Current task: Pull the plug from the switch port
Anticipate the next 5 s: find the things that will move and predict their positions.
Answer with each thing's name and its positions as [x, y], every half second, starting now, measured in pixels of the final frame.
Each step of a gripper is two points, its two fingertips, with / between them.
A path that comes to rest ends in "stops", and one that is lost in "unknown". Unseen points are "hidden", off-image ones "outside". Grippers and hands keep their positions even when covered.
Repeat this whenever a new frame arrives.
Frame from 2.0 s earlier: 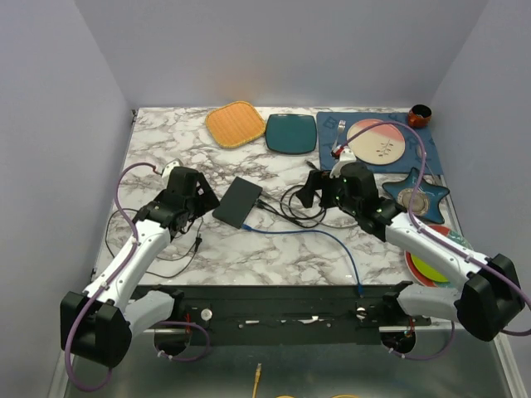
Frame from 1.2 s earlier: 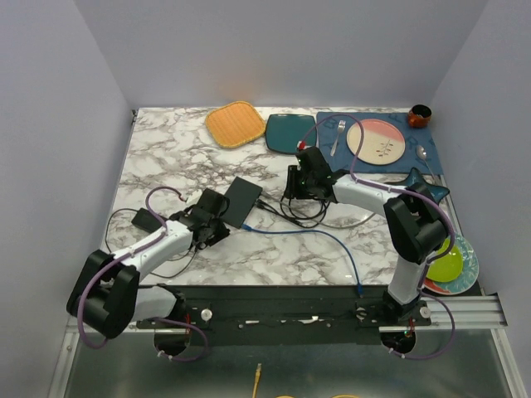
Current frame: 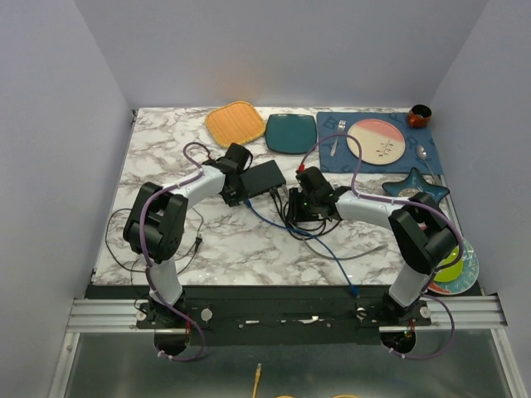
blue ethernet cable: [310, 236] [304, 237] [304, 237] [302, 238] [284, 246] [280, 247] [280, 247] [276, 250] stops
short black ethernet cable: [314, 229] [309, 237] [309, 237] [308, 238] [298, 241] [296, 242] [296, 242] [292, 244] stops
coiled black cable: [302, 218] [299, 221] [298, 220] [290, 224] [275, 226] [277, 226] [277, 226] [271, 229] stops
grey ethernet cable: [314, 251] [310, 259] [310, 259] [309, 259] [283, 265] [278, 266] [278, 266] [273, 268] stops
robot's left gripper: [238, 204]/[243, 202] [220, 187]/[225, 184] [226, 215]/[233, 211] [230, 207]/[237, 202] [230, 196]/[238, 192] [207, 190]/[222, 179] [215, 205]/[227, 196] [219, 206]/[237, 192] [219, 208]/[235, 193] [227, 199]/[238, 186] [230, 195]/[240, 184]
robot's right gripper: [286, 220]/[295, 220] [283, 209]/[296, 208] [307, 201]/[317, 201] [300, 211]/[309, 211] [276, 219]/[285, 219] [289, 200]/[304, 200] [293, 198]/[298, 199] [276, 211]/[281, 211] [284, 182]/[291, 182] [259, 170]/[259, 170] [257, 172]/[257, 172]

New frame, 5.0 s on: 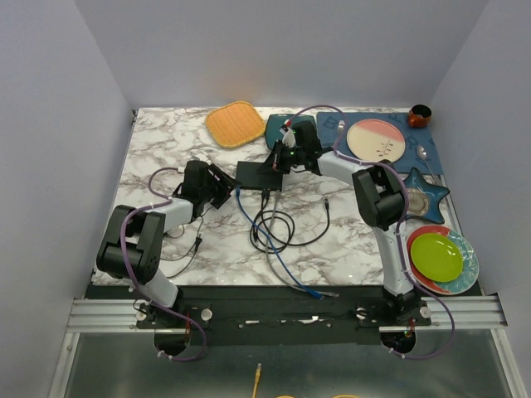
blue ethernet cable: [275, 250] [275, 250] [275, 250] [275, 250] [275, 250] [275, 250] [275, 250] [275, 250] [275, 250] [280, 248] [268, 236]
robot's left gripper: [231, 195]/[240, 183] [233, 195]/[242, 185] [234, 193]/[239, 184] [237, 190]/[239, 185] [237, 191]/[239, 186] [238, 188]/[239, 186] [238, 187]/[238, 187] [238, 187]/[238, 187] [238, 188]/[238, 188] [238, 197]/[238, 197] [218, 167]/[218, 167]
robot's right gripper: [257, 172]/[257, 172] [263, 177]/[263, 177] [263, 177]/[263, 177] [262, 178]/[262, 178] [262, 178]/[262, 178] [261, 178]/[261, 178] [261, 179]/[261, 179] [253, 192]/[253, 192] [252, 188]/[252, 188] [251, 188]/[251, 188] [267, 174]/[268, 174]

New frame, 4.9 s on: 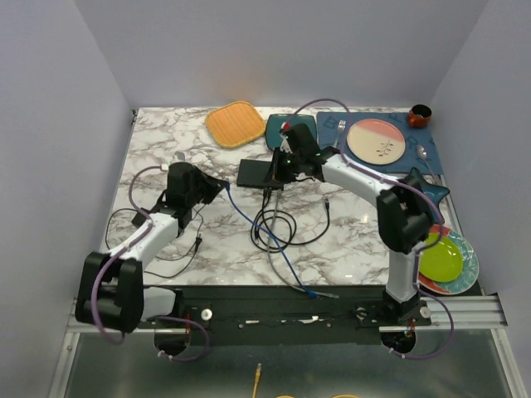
blue ethernet cable: [275, 239] [220, 219] [202, 152] [190, 150] [183, 147] stops
robot's left gripper: [226, 183]/[226, 183] [175, 139]/[175, 139] [139, 80]/[139, 80] [127, 141]/[140, 119] [197, 151]/[217, 134] [217, 192]/[233, 175] [243, 196]/[252, 183] [255, 191]/[259, 182] [258, 192]/[264, 184] stops
robot's right gripper: [264, 183]/[264, 183] [279, 180]/[282, 180] [288, 195]/[290, 195] [286, 194]/[289, 194] [267, 178]/[285, 178] [268, 165]/[271, 166] [274, 176]/[274, 176] [273, 179]/[273, 179] stops

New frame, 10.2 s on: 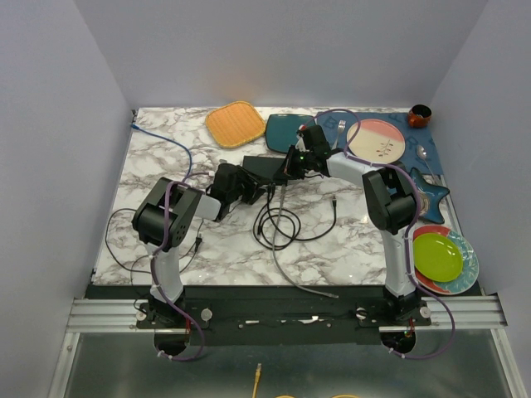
short black ethernet cable: [297, 240] [297, 240] [297, 240] [297, 239] [299, 239] [299, 239] [299, 239] [299, 239] [299, 239] [293, 238] [260, 221]
robot's left gripper: [262, 190]/[267, 180] [262, 190]/[265, 183] [264, 188]/[267, 181] [267, 187]/[269, 182] [269, 183]/[270, 182] [268, 186]/[270, 182] [268, 188]/[270, 183] [270, 184]/[270, 184] [270, 185]/[270, 185] [265, 194]/[265, 194] [247, 152]/[247, 152]
robot's right gripper: [275, 178]/[275, 178] [275, 178]/[275, 178] [275, 178]/[275, 178] [275, 178]/[275, 178] [275, 178]/[275, 178] [275, 178]/[275, 178] [275, 178]/[275, 178] [275, 178]/[275, 178] [275, 179]/[275, 179] [275, 179]/[275, 179] [287, 173]/[287, 173]

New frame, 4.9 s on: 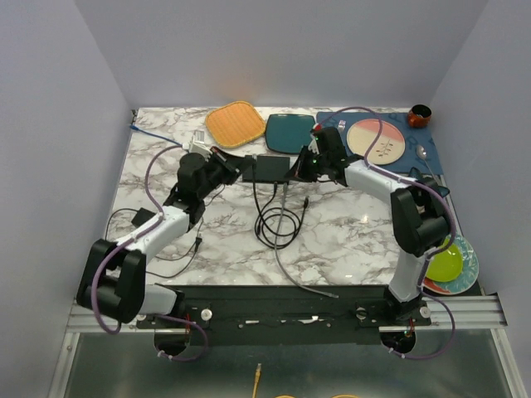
black network switch: [266, 169] [266, 169] [266, 169] [266, 169] [266, 169] [266, 169] [266, 169] [266, 169] [264, 172] [262, 181] [262, 181]
short black ethernet cable: [268, 226] [217, 190] [183, 172] [170, 193] stops
coiled black cable: [277, 225] [277, 225] [277, 225] [277, 225] [277, 225] [277, 225] [277, 225] [278, 226] [282, 229] [274, 236] [273, 236]
grey ethernet cable: [278, 260] [278, 260] [278, 260] [278, 260] [278, 260] [278, 260] [278, 260] [278, 261] [274, 265] [270, 275] [270, 275]
robot's left gripper: [252, 160]/[252, 160] [182, 132]/[182, 132] [142, 138]/[143, 125] [167, 147]/[173, 125] [244, 194]/[254, 180] [257, 196]/[265, 184] [258, 201]/[265, 191] [271, 204]/[277, 197] [271, 214]/[271, 214] [260, 218]/[266, 214] [247, 220]/[261, 208]
robot's right gripper: [286, 177]/[286, 177] [296, 162]/[296, 162] [297, 173]/[297, 173] [289, 167]/[289, 167] [279, 172]/[279, 172] [284, 148]/[284, 148] [287, 158]/[287, 158] [290, 170]/[290, 170] [286, 186]/[286, 186] [277, 177]/[277, 177] [268, 185]/[268, 185]

